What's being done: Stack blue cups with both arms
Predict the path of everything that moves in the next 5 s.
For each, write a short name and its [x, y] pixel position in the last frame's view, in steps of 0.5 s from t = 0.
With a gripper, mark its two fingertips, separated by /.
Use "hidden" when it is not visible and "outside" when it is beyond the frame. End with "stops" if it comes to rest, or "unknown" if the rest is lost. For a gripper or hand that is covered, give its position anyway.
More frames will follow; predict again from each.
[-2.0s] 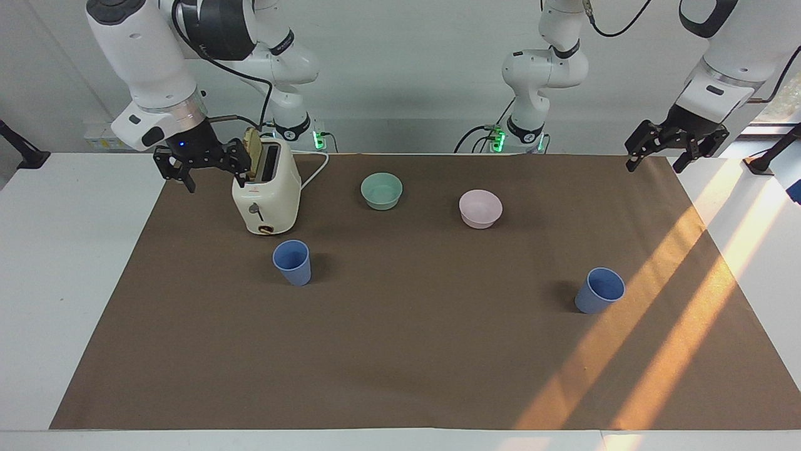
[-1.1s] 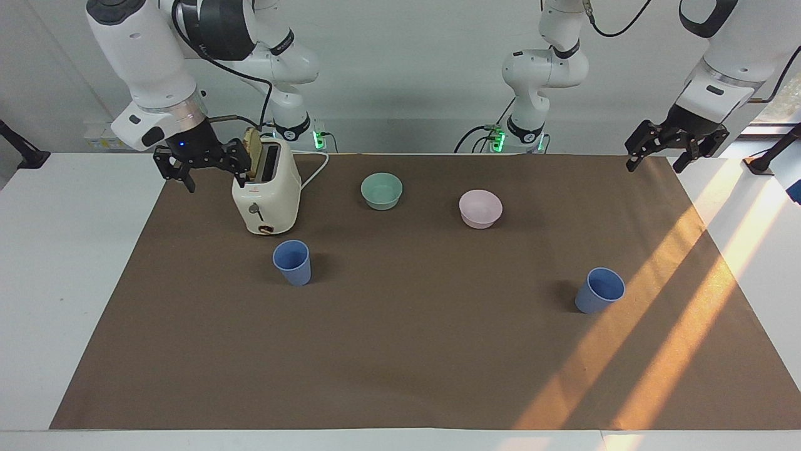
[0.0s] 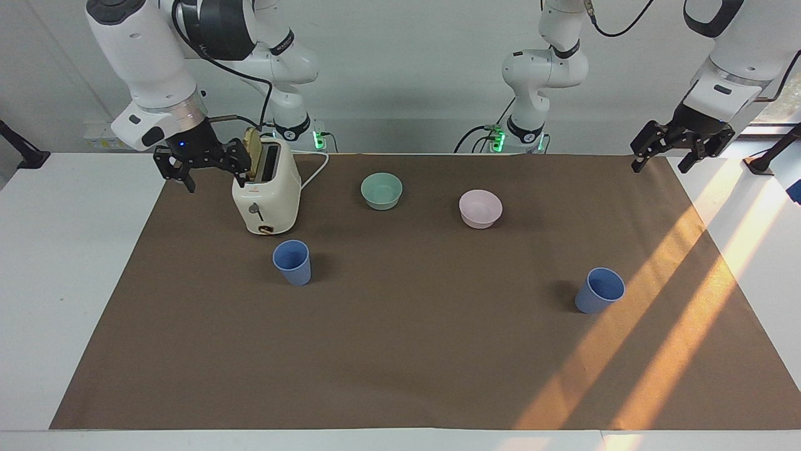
robot's left gripper: [638, 169]/[682, 169] [637, 170]/[680, 170] [636, 170]/[680, 170] [636, 170]/[680, 171] [636, 171]/[680, 171] [637, 178]/[681, 179] [636, 192]/[681, 192] [628, 228]/[672, 229] [613, 264]/[654, 265] [610, 280]/[648, 281] [607, 289]/[644, 289]

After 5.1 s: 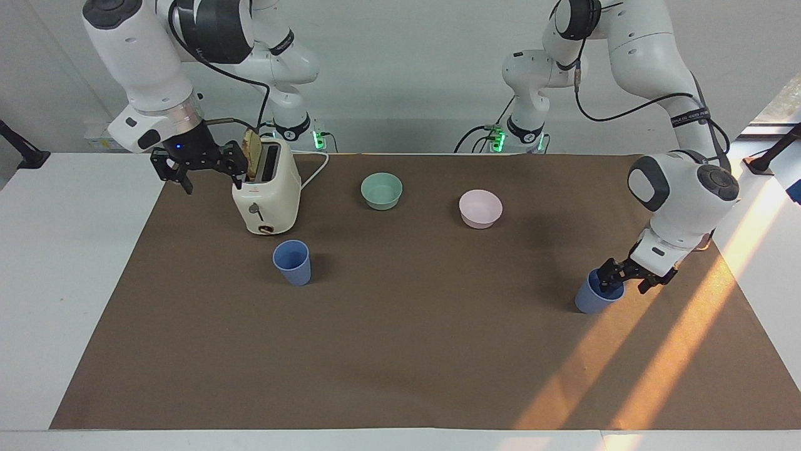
blue cup: [599, 291] [599, 291] [597, 290] [535, 280] [462, 262] [435, 255] stops
robot's left gripper: [605, 290]/[641, 291] [609, 293]/[624, 293] [613, 295]/[614, 295] [545, 284]/[547, 285] [472, 267]/[474, 267] [448, 258]/[452, 258] [436, 254]/[466, 257] [489, 233]/[527, 237] [584, 212]/[627, 217] [616, 196]/[661, 200] [624, 195]/[669, 198]
robot's right gripper: [192, 190]/[237, 186] [192, 190]/[238, 186] [192, 190]/[238, 186] [193, 190]/[238, 186] [193, 190]/[238, 186] [193, 190]/[238, 186] [193, 190]/[239, 186] [195, 198]/[240, 194] [208, 216]/[251, 211] [245, 249]/[284, 242] [253, 266]/[290, 259]

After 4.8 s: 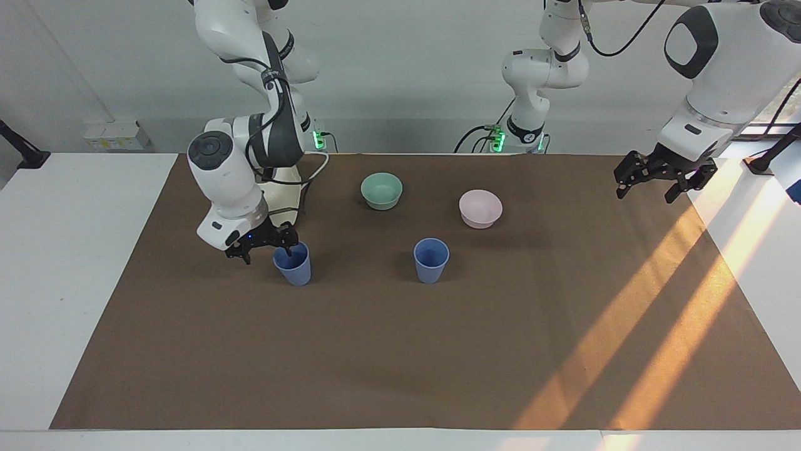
blue cup: [292, 262] [293, 263] [305, 261] [355, 244] [401, 227] [423, 224] [428, 233] [434, 238] [432, 254] stops
robot's right gripper: [250, 260]/[287, 253] [262, 268]/[286, 263] [283, 266]/[285, 265] [317, 239]/[320, 239] [382, 225]/[384, 225] [404, 220]/[406, 220] [409, 234]/[411, 234] [414, 237]/[416, 237] [408, 240]/[420, 239] [373, 236]/[413, 234] [285, 207]/[331, 204]

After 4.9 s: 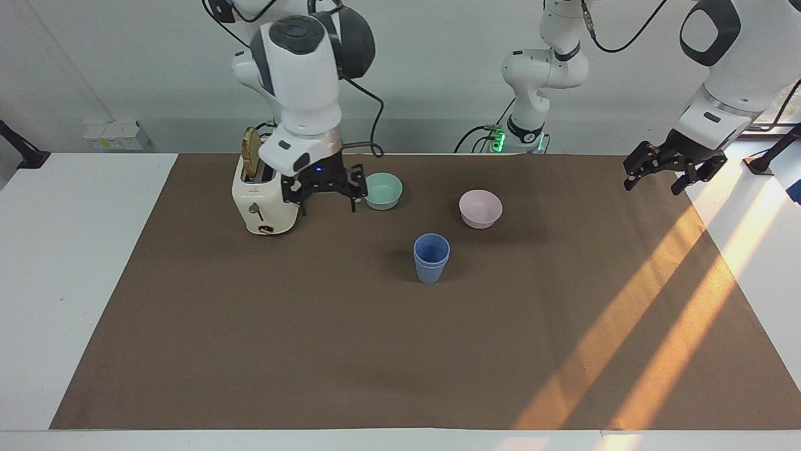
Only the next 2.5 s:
robot's left gripper: [630, 187]/[674, 191] [628, 183]/[672, 186] [630, 182]/[673, 185] [635, 166]/[679, 168] stops
robot's right gripper: [308, 212]/[352, 209] [226, 187]/[275, 185] [189, 192]/[236, 192] stops

